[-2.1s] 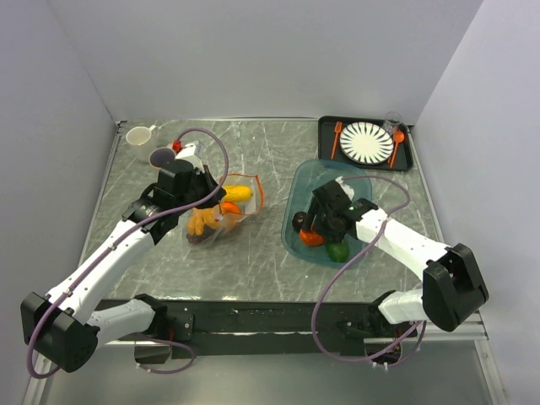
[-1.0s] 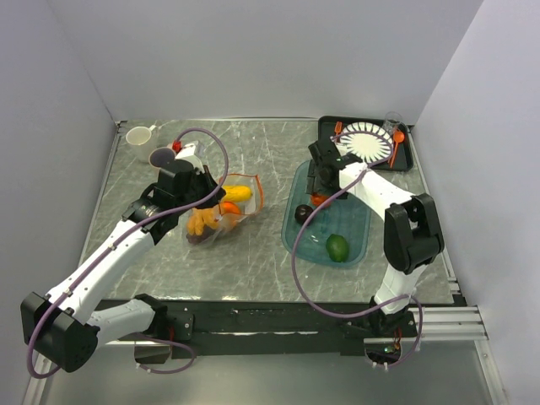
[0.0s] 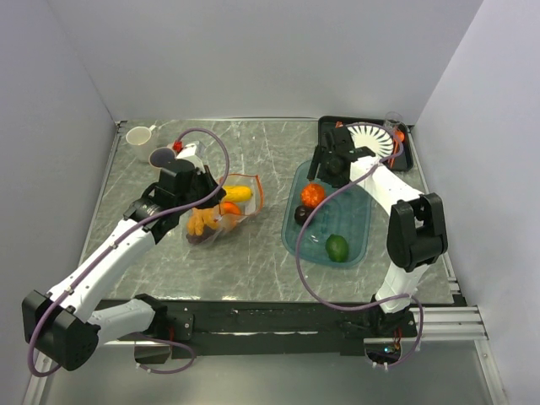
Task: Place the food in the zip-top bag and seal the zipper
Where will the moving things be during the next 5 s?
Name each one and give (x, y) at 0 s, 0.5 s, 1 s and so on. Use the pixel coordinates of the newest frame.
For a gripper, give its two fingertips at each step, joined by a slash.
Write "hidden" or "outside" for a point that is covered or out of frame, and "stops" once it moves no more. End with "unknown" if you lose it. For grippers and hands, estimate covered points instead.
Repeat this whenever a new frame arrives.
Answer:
round orange fruit: (313, 195) (313, 195) (313, 195) (313, 195) (315, 194) (317, 186) (307, 183) (267, 187) (245, 191) (233, 194) (223, 196)
robot's right gripper: (312, 179)/(332, 186) (309, 186)/(329, 195) (309, 186)/(327, 195) (307, 190)/(325, 200) (309, 192)/(322, 199) (312, 182)/(326, 189) (303, 182)/(316, 187) (260, 186)/(273, 189) (232, 188)/(246, 190) (218, 196)/(232, 197) (222, 192)/(239, 194)

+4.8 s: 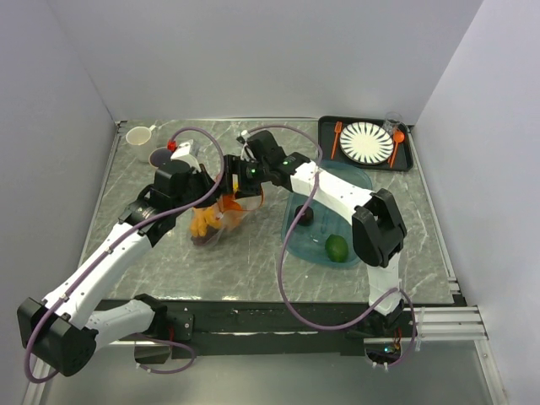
round orange fruit: (224, 197) (219, 195) (207, 207) stops
robot's right gripper: (216, 195)/(234, 196) (238, 187)/(241, 188) (221, 203)/(223, 204) (253, 189)/(256, 189) (300, 191)/(322, 198) (323, 225)/(349, 234) (323, 245)/(349, 253) (323, 245)/(341, 251) (320, 212)/(342, 219) (318, 198)/(343, 207) (327, 187)/(353, 197)

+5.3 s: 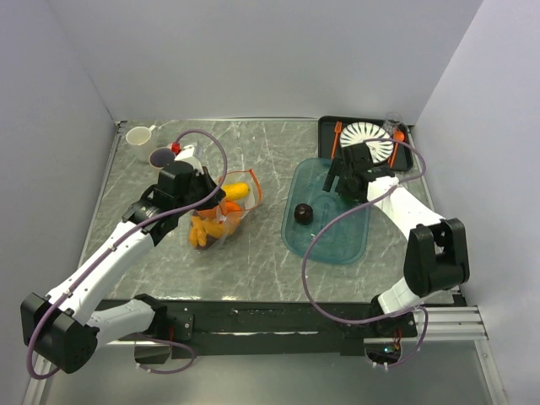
green lime: (349, 194) (348, 195) (345, 195) (342, 194) (341, 193) (323, 189) (304, 184) (280, 180) (246, 186) (237, 196) (235, 201)
robot's right gripper: (329, 189)/(355, 198) (333, 182)/(357, 190) (333, 185)/(356, 192) (332, 188)/(354, 194) (331, 190)/(352, 197) (332, 192)/(348, 197) (325, 180)/(341, 186) (273, 181)/(287, 185) (240, 193)/(254, 195) (229, 202)/(244, 200) (230, 202)/(250, 199)

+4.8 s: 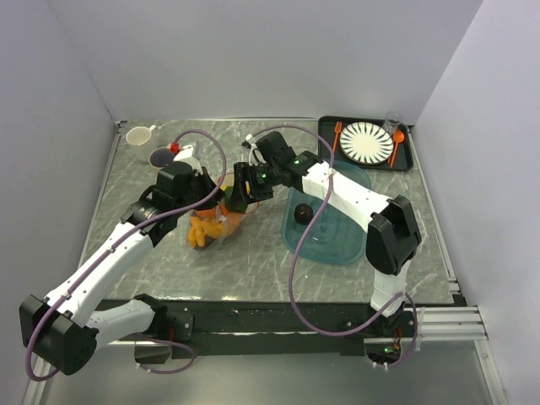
dark plum: (304, 213) (304, 213) (304, 213) (304, 213) (304, 213) (304, 213) (304, 213) (305, 213) (305, 213) (306, 214) (300, 202)
robot's right gripper: (231, 204)/(245, 202) (236, 200)/(256, 197) (269, 191)/(281, 191) (303, 196)/(324, 199) (306, 203)/(327, 207) (300, 208)/(319, 212) (298, 214)/(315, 218) (296, 210)/(317, 213) (297, 207)/(316, 210) (299, 211)/(316, 214) (297, 204)/(315, 207)

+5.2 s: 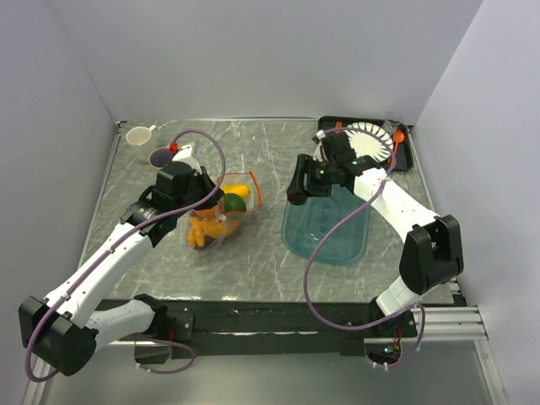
round orange fruit: (207, 207) (207, 207) (203, 208) (202, 208) (202, 208) (202, 208) (206, 201) (213, 190) (201, 202) (198, 203) (196, 199)
green lime: (234, 205) (234, 205) (230, 212) (230, 213) (229, 213) (229, 213) (229, 203) (226, 182) (218, 194) (221, 196) (224, 206)
dark plum: (297, 195) (243, 187) (229, 190) (224, 191) (222, 191) (221, 191) (219, 183) (211, 169) (204, 180) (209, 182) (218, 186)
clear zip-top bag with orange zipper: (223, 209) (223, 209) (219, 212) (219, 212) (219, 212) (219, 212) (220, 202) (221, 183) (213, 195) (212, 201) (211, 204)
yellow corn: (233, 192) (233, 192) (231, 195) (230, 194) (229, 193) (229, 193) (229, 183) (225, 162) (216, 176) (220, 185) (224, 192)
yellow-orange ginger root: (203, 231) (203, 231) (198, 231) (198, 231) (198, 231) (198, 231) (209, 225) (230, 212) (213, 223) (204, 227) (192, 224)
orange carrot-like food: (229, 221) (229, 221) (223, 225) (223, 225) (223, 225) (223, 225) (228, 216) (236, 197) (225, 210) (223, 215) (216, 220)
dark purple food piece: (203, 240) (203, 240) (199, 240) (199, 240) (199, 240) (199, 240) (211, 233) (236, 217) (220, 229) (211, 235) (197, 232)
robot's left gripper: (223, 192)/(223, 192) (223, 192)/(223, 192) (218, 194)/(218, 194) (215, 193)/(215, 193) (215, 193)/(215, 193) (215, 193)/(215, 193) (215, 193)/(215, 193) (189, 176)/(189, 176) (206, 190)/(206, 190) (203, 174)/(203, 174) (219, 186)/(220, 186)
robot's right gripper: (288, 192)/(304, 195) (235, 185)/(250, 186) (221, 189)/(237, 190) (214, 190)/(230, 190) (226, 185)/(250, 183) (249, 200)/(270, 201) (250, 198)/(250, 198) (223, 145)/(223, 145) (225, 179)/(225, 179) (227, 179)/(227, 179) (246, 197)/(246, 197)

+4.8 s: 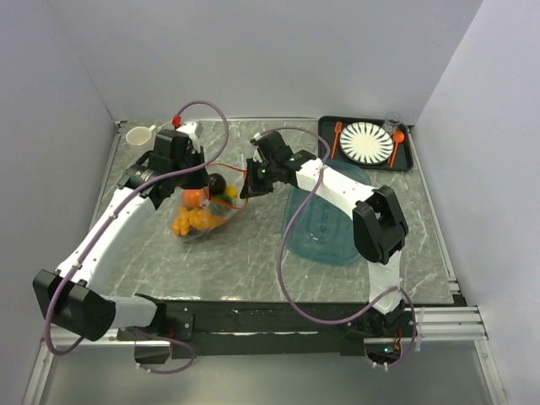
round orange fruit: (194, 197) (200, 204) (207, 205) (208, 204) (208, 204) (208, 204) stops
green lime: (220, 204) (233, 210) (237, 212) (238, 212) (239, 212) stops
dark plum: (215, 184) (225, 191) (227, 192) (227, 192) (228, 192) (229, 193) (230, 193) stops
clear zip-top bag with orange zipper: (209, 202) (215, 208) (219, 208) (220, 208) (220, 208) (221, 209) (223, 209) stops
yellow-orange ginger root: (190, 222) (197, 227) (199, 228) (203, 229) (207, 230) (210, 230) (212, 230) stops
orange carrot-like food: (214, 218) (219, 226) (220, 228) (221, 228) (223, 229) stops
robot's left gripper: (209, 179)/(209, 179) (219, 200)/(230, 199) (198, 192)/(217, 186) (200, 221)/(214, 207) (213, 232)/(219, 217) (219, 223)/(220, 209) (221, 227)/(222, 212) (221, 228)/(221, 213) (224, 220)/(223, 215) stops
robot's right gripper: (241, 196)/(241, 196) (248, 198)/(248, 198) (253, 199)/(253, 199) (254, 199)/(254, 199) (254, 198)/(254, 198) (255, 199)/(255, 199) (257, 199)/(257, 199) (257, 199)/(257, 199) (256, 199)/(256, 199) (256, 199)/(256, 199) (261, 186)/(271, 189)

